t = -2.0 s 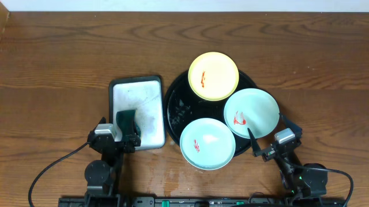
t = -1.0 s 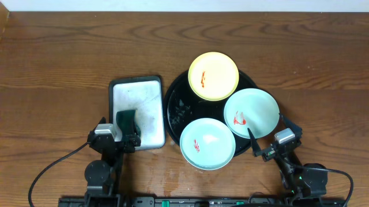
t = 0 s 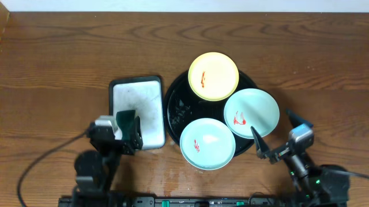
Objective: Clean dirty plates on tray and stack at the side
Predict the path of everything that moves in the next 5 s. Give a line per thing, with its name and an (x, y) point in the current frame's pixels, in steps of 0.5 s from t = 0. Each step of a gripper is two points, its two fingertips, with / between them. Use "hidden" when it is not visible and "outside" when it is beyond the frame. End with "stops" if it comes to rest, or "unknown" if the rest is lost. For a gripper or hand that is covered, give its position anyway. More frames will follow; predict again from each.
mint green plate: (208, 144) (208, 144) (208, 144) (208, 144) (208, 144) (208, 144) (208, 144) (208, 144) (205, 142) (205, 127) (201, 125)
green and yellow sponge: (128, 126) (128, 126) (128, 126) (128, 126) (129, 125) (130, 124) (129, 125) (128, 116) (134, 114) (140, 112) (154, 108)
robot's left gripper: (111, 116)/(138, 117) (112, 113)/(139, 109) (119, 131)/(142, 124) (123, 125)/(137, 122) (121, 121)/(133, 118) (124, 127)/(138, 123) (130, 128)/(132, 128) (128, 119)/(129, 118) (136, 120)/(138, 120) (142, 118)/(144, 118) (157, 115)/(159, 115)
robot's right gripper: (253, 126)/(283, 110) (244, 96)/(270, 88) (233, 90)/(255, 92) (232, 91)/(253, 92) (232, 91)/(253, 93) (231, 91)/(253, 93) (233, 102)/(255, 103) (229, 136)/(244, 135) (231, 144)/(232, 144) (228, 119)/(228, 119) (227, 123)/(227, 123)

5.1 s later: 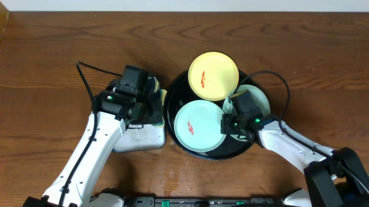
mint green plate: (247, 113) (251, 122) (251, 126) (255, 125) (258, 124) (258, 124) (257, 127) (257, 130) stops
yellow plate: (213, 76) (213, 76) (213, 76) (216, 74) (217, 74) (217, 74) (221, 74) stops
green and yellow sponge: (157, 108) (172, 109) (172, 109) (173, 106) (194, 118) (197, 119) (197, 117) (200, 116) (207, 123) (195, 125) (181, 117)
robot's left gripper: (157, 114)/(159, 114) (172, 114)/(174, 114) (172, 114)/(174, 114) (174, 111)/(175, 111) (195, 123)/(197, 123) (201, 124)/(203, 124) (179, 122)/(181, 122) (205, 122)/(207, 121) (212, 127)/(214, 127) (190, 129)/(191, 128) (175, 117)/(177, 117)
robot's right gripper: (225, 123)/(225, 123) (224, 119)/(224, 119) (221, 116)/(221, 116) (223, 115)/(223, 115) (226, 117)/(226, 117) (227, 118)/(227, 118) (226, 120)/(226, 120) (228, 119)/(228, 119) (229, 118)/(229, 118) (228, 119)/(228, 119) (226, 121)/(226, 121)

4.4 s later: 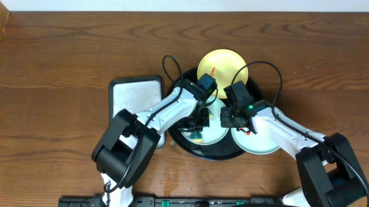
mint green plate: (204, 120) (202, 120) (201, 120) (202, 114) (203, 108) (165, 97) (147, 91) (145, 88) (145, 86) (145, 85) (146, 90)
mint green plate: (258, 129) (257, 130) (256, 131) (258, 132) (260, 132) (269, 136) (272, 137) stops
green and yellow sponge: (198, 126) (184, 118) (170, 110) (153, 118) (135, 131) stops
robot's left gripper: (194, 131)/(195, 131) (176, 118)/(177, 118) (170, 114)/(171, 114) (129, 113)/(131, 112) (124, 121)/(141, 114) (111, 118)/(132, 109) (108, 130)/(129, 121) (107, 130)/(129, 120) (107, 129)/(129, 120) stops
robot's right gripper: (228, 119)/(228, 119) (226, 121)/(226, 121) (227, 120)/(227, 120) (227, 119)/(227, 119) (226, 98)/(226, 98) (189, 78)/(189, 78) (163, 72)/(163, 72) (161, 71)/(161, 71) (162, 69)/(162, 69) (162, 69)/(162, 69) (162, 73)/(162, 73)

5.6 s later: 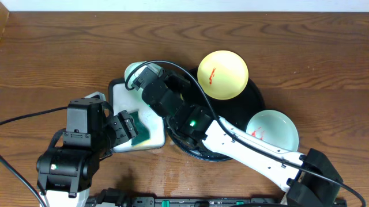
mint green plate: (149, 88) (144, 81) (145, 79) (145, 77) (144, 76) (156, 82) (206, 89) (286, 89) (319, 98) stops
robot's right gripper: (164, 70)/(164, 70) (157, 66)/(157, 66) (157, 64)/(157, 64) (157, 63)/(157, 63) (155, 61)/(155, 61) (168, 63)/(168, 63) (232, 57)/(232, 57) (333, 87)/(333, 87) (343, 111)/(345, 113) (319, 85)/(331, 94) (234, 120)/(247, 120)

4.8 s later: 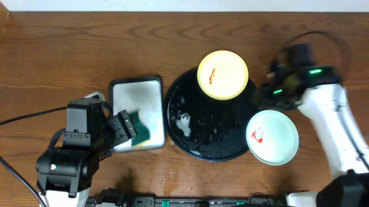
mint green plate: (272, 137) (272, 137) (267, 136) (250, 132) (233, 127) (222, 127) (216, 129) (209, 131) (211, 128) (213, 125) (213, 125)
robot's left gripper: (105, 130)/(131, 119) (105, 130)/(131, 119) (105, 130)/(131, 119) (105, 130)/(131, 119) (105, 130)/(131, 119) (105, 130)/(131, 119) (105, 128)/(131, 117) (106, 130)/(132, 118) (120, 136)/(139, 128) (134, 137)/(143, 132) (138, 132)/(140, 131)
robot's right gripper: (253, 103)/(267, 105) (236, 125)/(249, 126) (240, 128)/(240, 128) (211, 118)/(211, 118) (183, 124)/(192, 123) (245, 111)/(253, 112) (249, 124)/(251, 124) (233, 126)/(233, 126) (237, 125)/(237, 125) stops

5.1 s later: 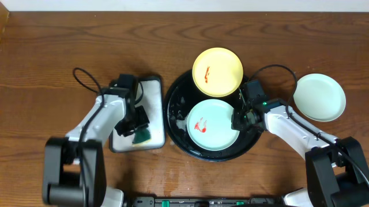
yellow plate: (217, 72) (217, 72) (217, 72) (217, 72) (217, 72) (218, 72) (221, 72) (223, 72) (225, 72) (228, 73) (228, 74)
green and yellow sponge: (137, 129) (137, 131) (137, 133) (157, 120) (204, 120) (212, 128) (199, 121) (208, 123) (216, 126) (197, 120) (180, 112)
robot's left gripper: (134, 132)/(143, 128) (128, 131)/(141, 126) (134, 133)/(136, 132) (152, 105)/(154, 104) (208, 115)/(209, 116) (215, 128)/(217, 128) (190, 117)/(191, 117) (204, 115)/(206, 115) (223, 124)/(225, 124) (188, 117)/(190, 117) (175, 106)/(176, 106)

